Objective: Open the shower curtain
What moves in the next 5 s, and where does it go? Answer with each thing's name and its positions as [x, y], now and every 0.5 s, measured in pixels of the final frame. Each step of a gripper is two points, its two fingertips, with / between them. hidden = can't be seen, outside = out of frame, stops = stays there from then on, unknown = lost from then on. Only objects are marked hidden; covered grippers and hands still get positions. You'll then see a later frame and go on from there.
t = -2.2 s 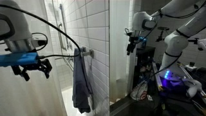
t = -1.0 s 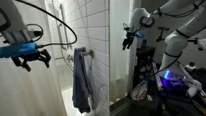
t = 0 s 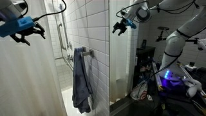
black two-finger gripper: [29, 45]/[45, 39] [28, 39]/[43, 32] [28, 34]/[42, 26] [31, 27]/[44, 20] [36, 28]/[48, 21] [35, 27]/[47, 20] [34, 23]/[45, 18] [38, 21]/[47, 16] [41, 20]/[48, 16] [42, 21]/[49, 16] [42, 23]/[49, 19]

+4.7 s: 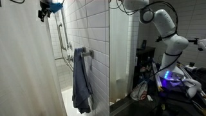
white shower curtain: [28, 63] [28, 63] [28, 63] [28, 63] [26, 64] [25, 65] [23, 66] [21, 68] [20, 68] [20, 68] [19, 71]
black two-finger gripper: [42, 22]/[49, 17] [42, 24]/[49, 20] [45, 24]/[48, 22] [46, 25]/[47, 24] [42, 25]/[43, 25] [33, 25]/[34, 25] [27, 25]/[29, 25] [21, 25]/[23, 25] [21, 25]/[22, 25] [21, 25]/[22, 25] [14, 26]/[16, 26]

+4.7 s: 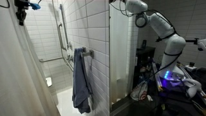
white shower curtain: [20, 68] [19, 72] [17, 77] [16, 84] [16, 89] [16, 92] [15, 95] [13, 98] [11, 101] [8, 104] [8, 105]
black two-finger gripper: [21, 25]/[22, 25] [11, 26]/[13, 26] [5, 26]/[7, 26] outside outside outside outside outside outside outside outside

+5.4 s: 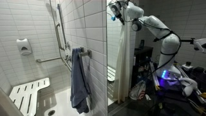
white shower curtain: [8, 106] [6, 108] [6, 109] [6, 109] [5, 110] [5, 110] [5, 110] [4, 110] [3, 113] [2, 114] hidden

